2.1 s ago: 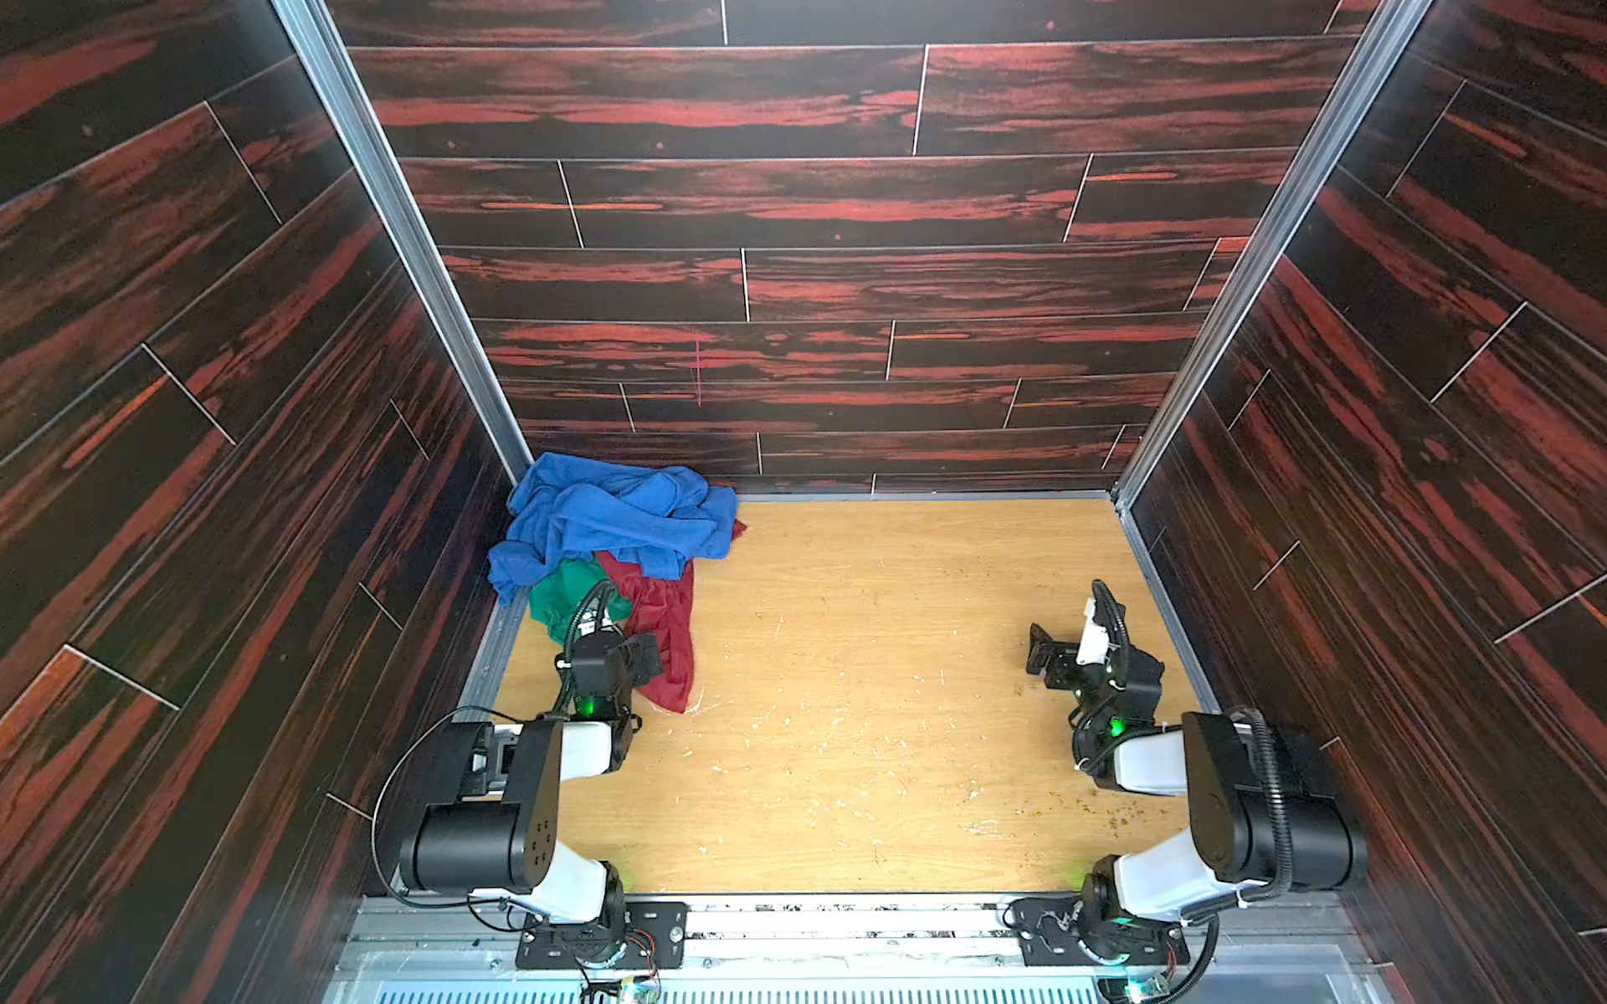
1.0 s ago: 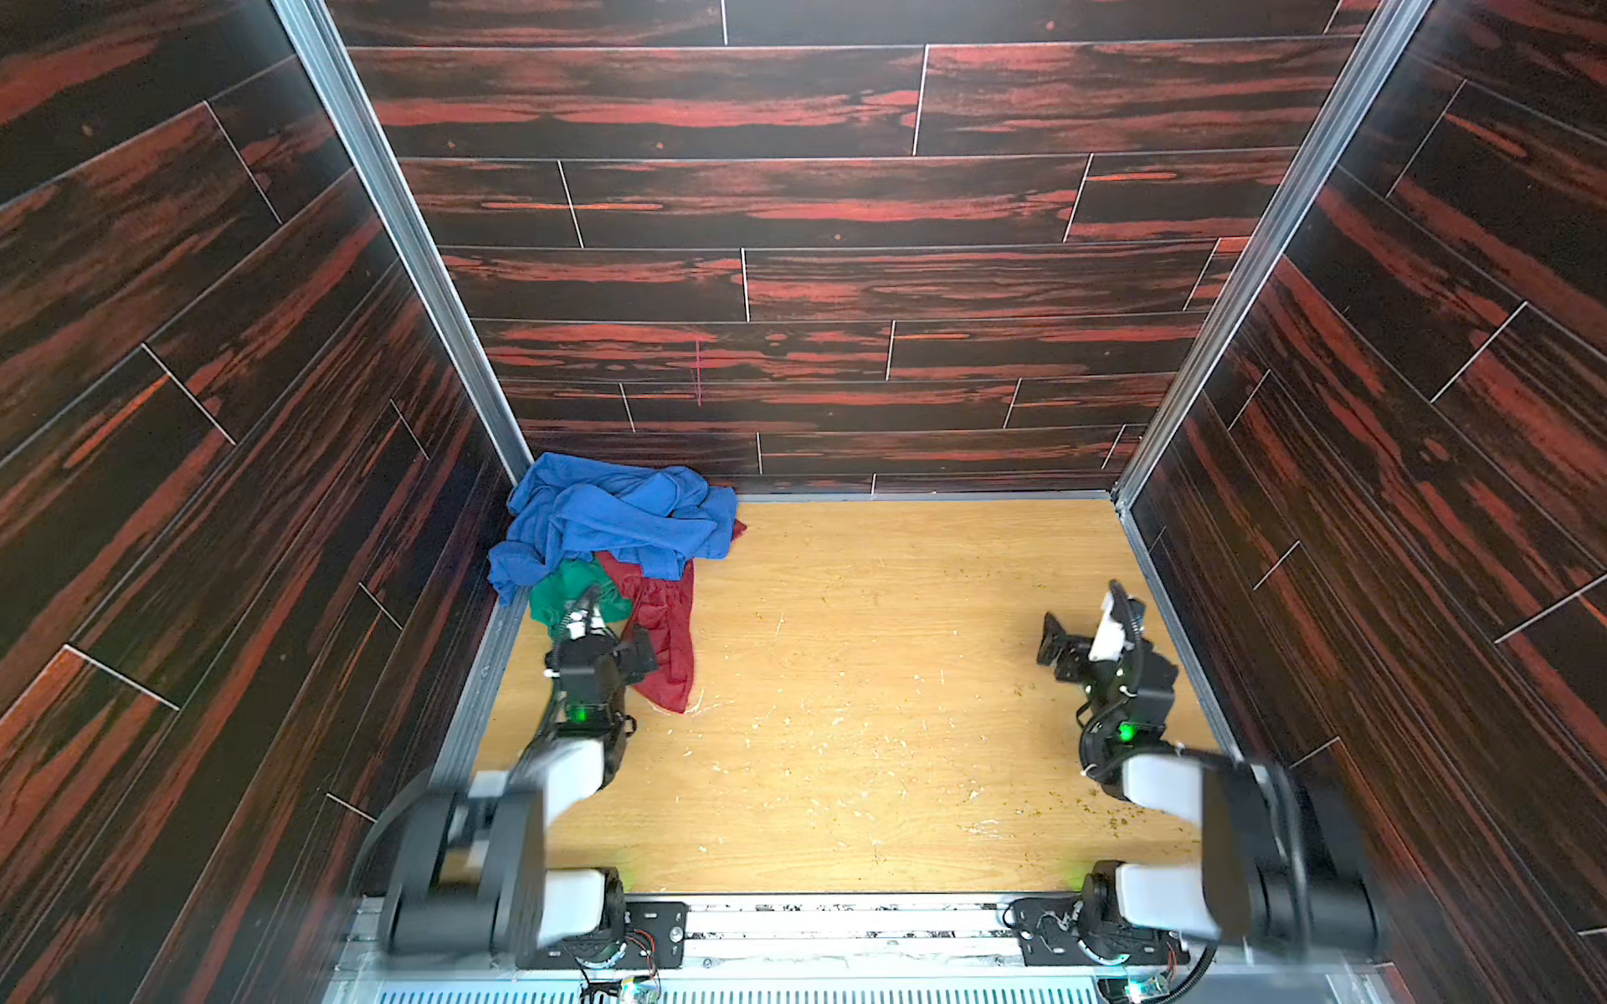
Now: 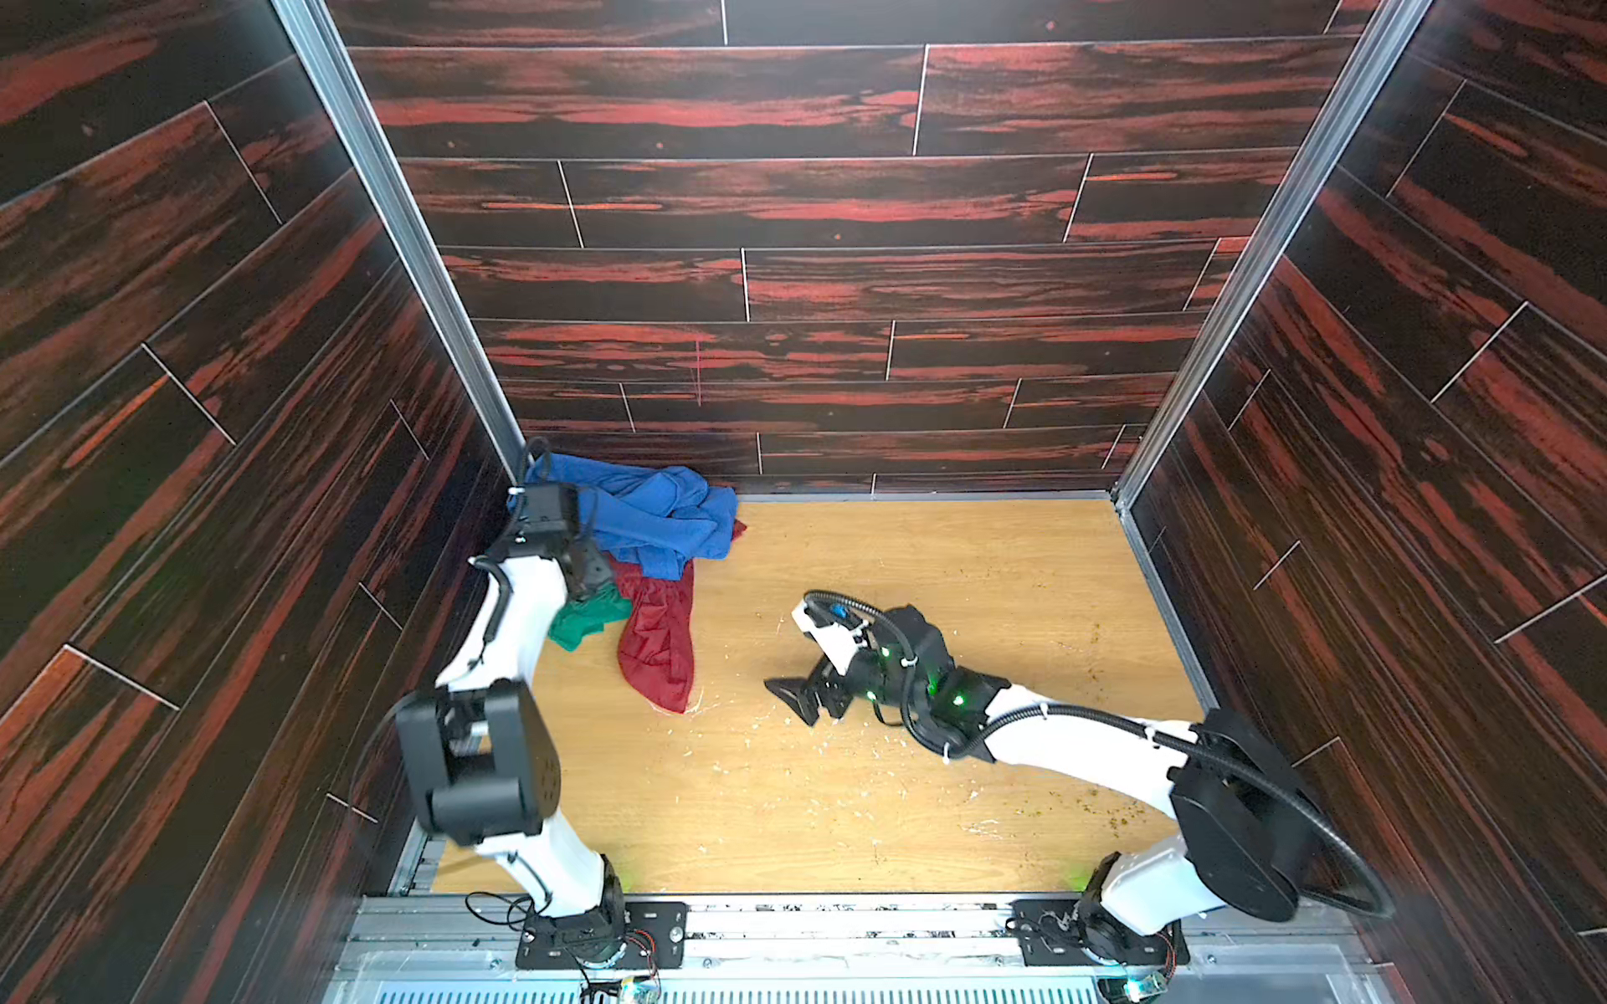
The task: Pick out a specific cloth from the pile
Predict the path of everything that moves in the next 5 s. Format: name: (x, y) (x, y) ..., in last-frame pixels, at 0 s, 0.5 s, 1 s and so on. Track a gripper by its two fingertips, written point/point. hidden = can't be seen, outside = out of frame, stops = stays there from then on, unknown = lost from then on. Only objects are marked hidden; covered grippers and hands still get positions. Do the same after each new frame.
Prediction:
green cloth: (578, 597) (578, 597) (578, 597) (584, 515) (591, 433) (826, 390) (947, 559) (944, 580) (944, 580) (970, 563) (1033, 521)
left gripper: (555, 592)/(610, 580) (562, 610)/(615, 592) (567, 612)/(615, 595) (585, 457)/(616, 452) (602, 302)/(617, 310) (834, 336)/(844, 345) (907, 492)/(921, 509) (842, 560)/(863, 589) (824, 597)/(854, 626) (813, 620)/(849, 647) (813, 619)/(849, 646)
right gripper: (766, 683)/(808, 658) (768, 705)/(813, 680) (763, 703)/(808, 678) (780, 685)/(824, 661) (798, 666)/(840, 643) (892, 645)/(956, 628) (977, 639)/(1048, 627) (1013, 604)/(1068, 600) (1015, 576)/(1052, 583) (1027, 528)/(1050, 540) (1052, 448)/(1068, 459)

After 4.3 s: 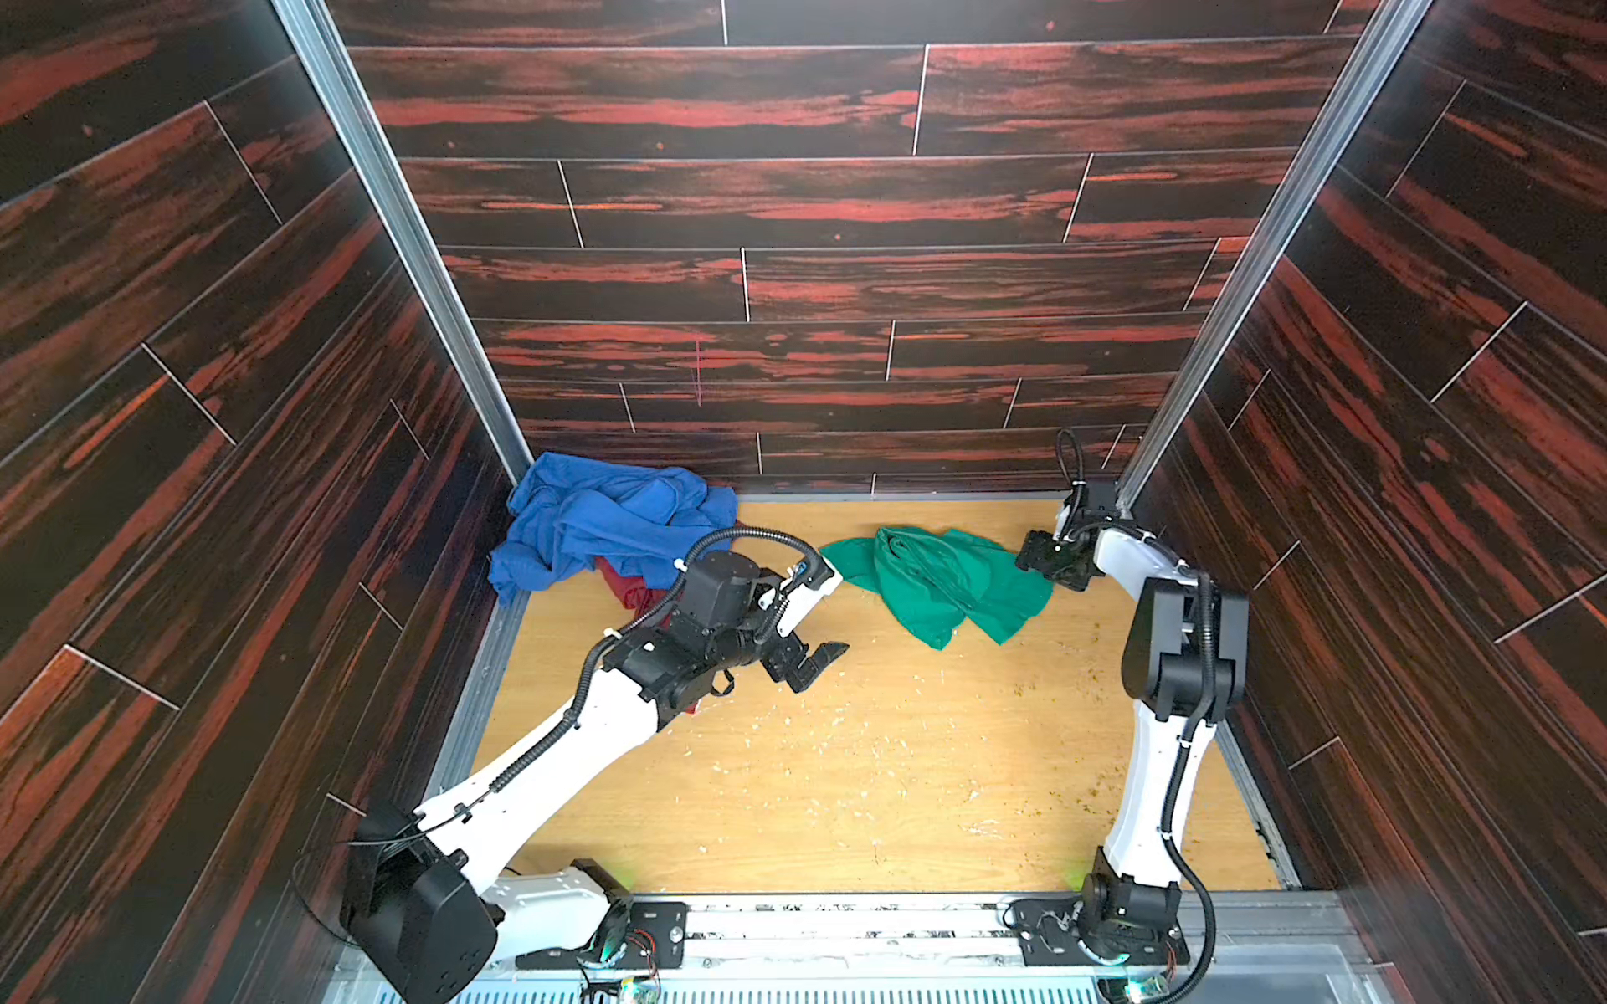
green cloth: (944, 580) (1008, 538) (1071, 496) (1107, 471) (1032, 517) (978, 551) (967, 564) (961, 583) (953, 597) stops
right gripper: (1017, 560)/(1042, 572) (1042, 480)/(1061, 492) (1067, 400)/(1080, 411) (1086, 347)/(1094, 357) (1082, 398)/(1090, 408) (1045, 434)/(1051, 444) (975, 464)/(980, 474) (993, 524)/(998, 534) (990, 564)/(995, 576) (972, 557)/(972, 592) (931, 584)/(952, 618)

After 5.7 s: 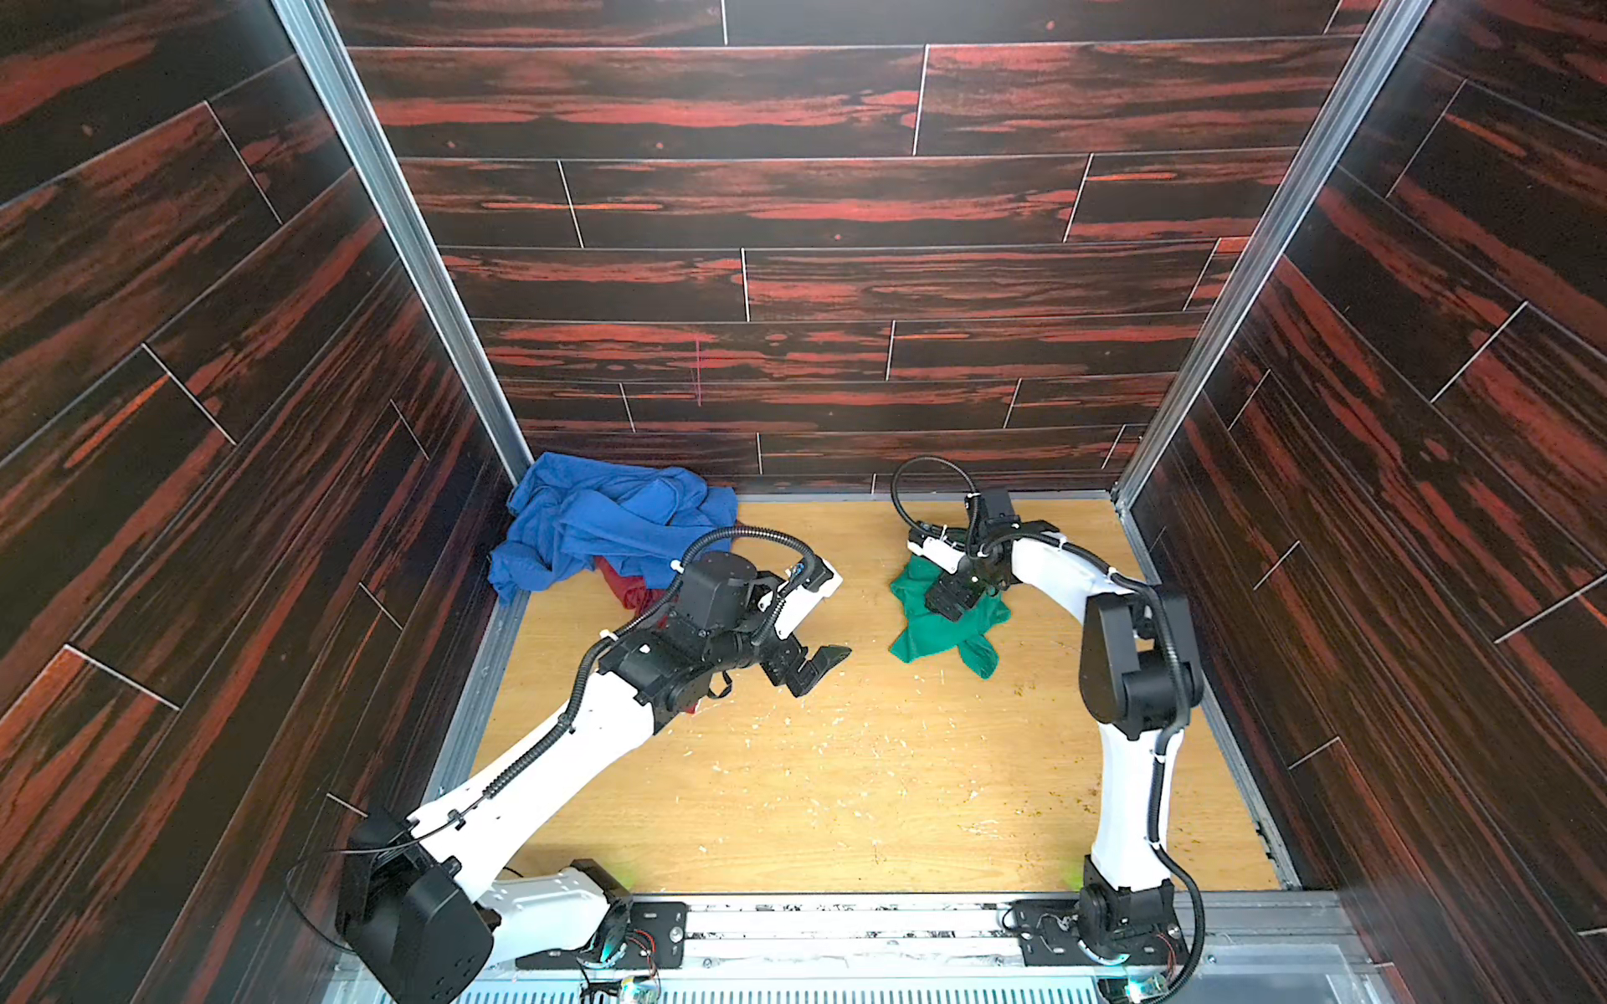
green cloth: (949, 600) (948, 599) (974, 581) (1035, 555) (1084, 549) (1072, 559) stops
right gripper: (927, 597)/(957, 620) (932, 592)/(952, 608) (974, 563)/(986, 573) (1043, 527)/(1053, 538) (1079, 520)/(1089, 533) (1055, 536)/(1065, 547) (1043, 545)/(1055, 557) (1044, 547)/(1062, 562) (1076, 510)/(1084, 535) (1091, 547)/(1104, 570) (1092, 550)/(1107, 571)

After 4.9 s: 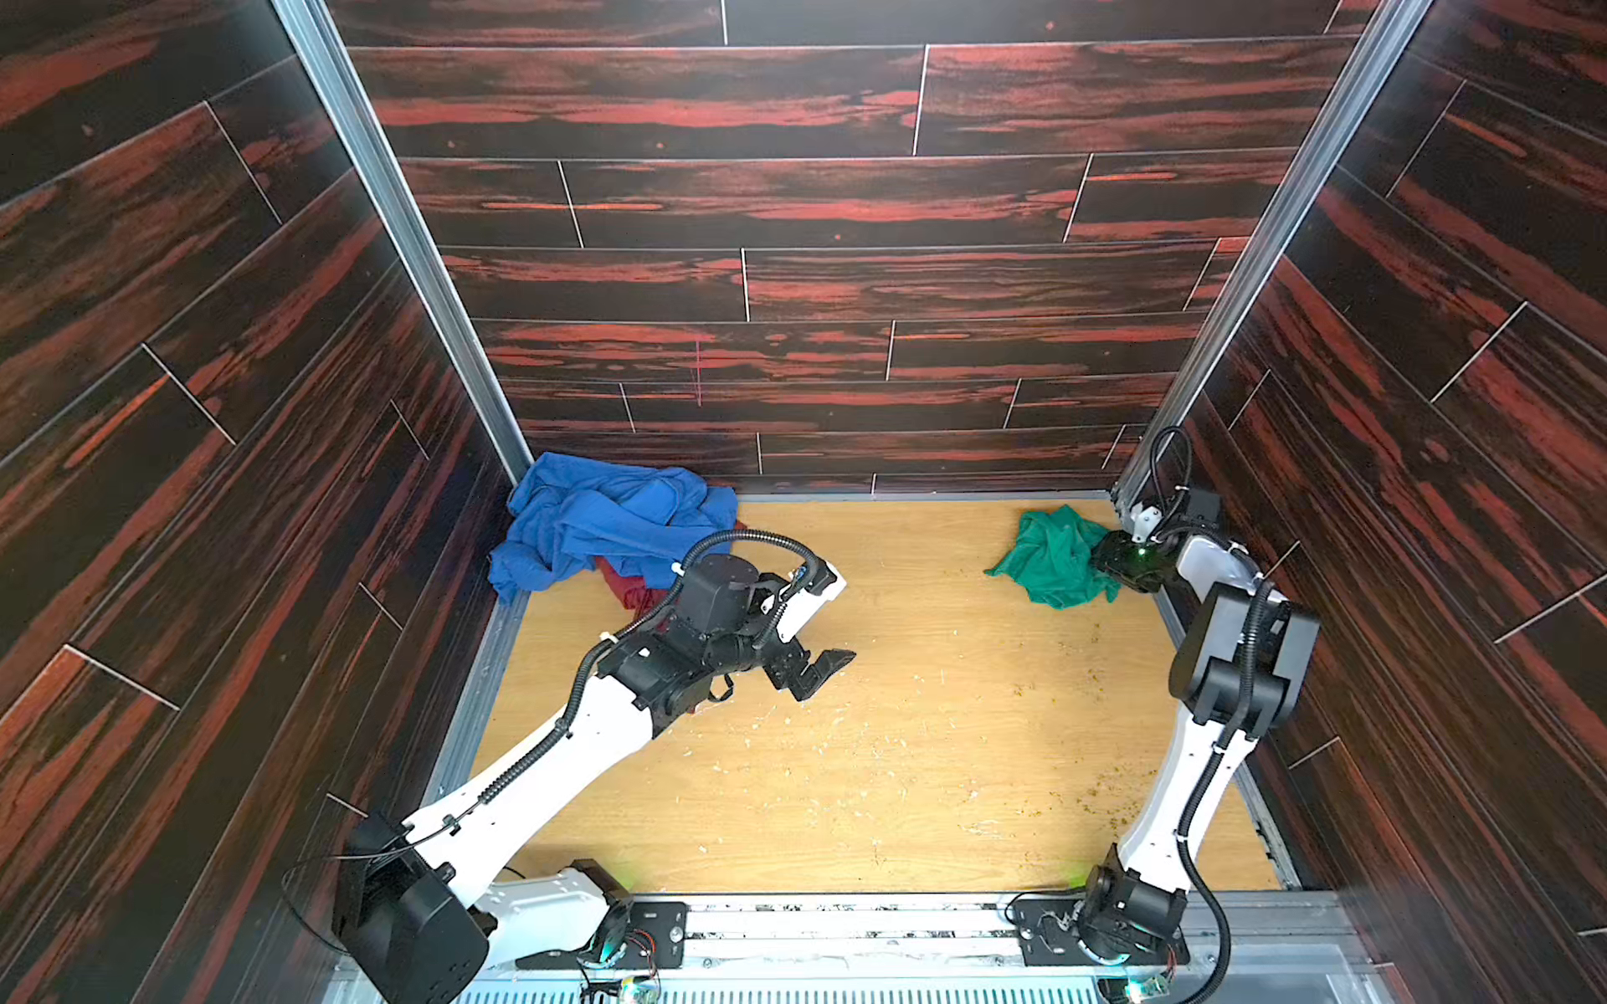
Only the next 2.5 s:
left gripper: (819, 625)/(856, 653) (803, 613)/(838, 641) (675, 612)/(733, 611) (574, 665)/(667, 661) (570, 646)/(655, 636) (570, 648)/(655, 638)
right gripper: (1090, 555)/(1105, 575) (1106, 523)/(1125, 549) (1084, 566)/(1134, 585) (1040, 640)/(1124, 632) (1038, 627)/(1128, 615) (1032, 615)/(1117, 605)

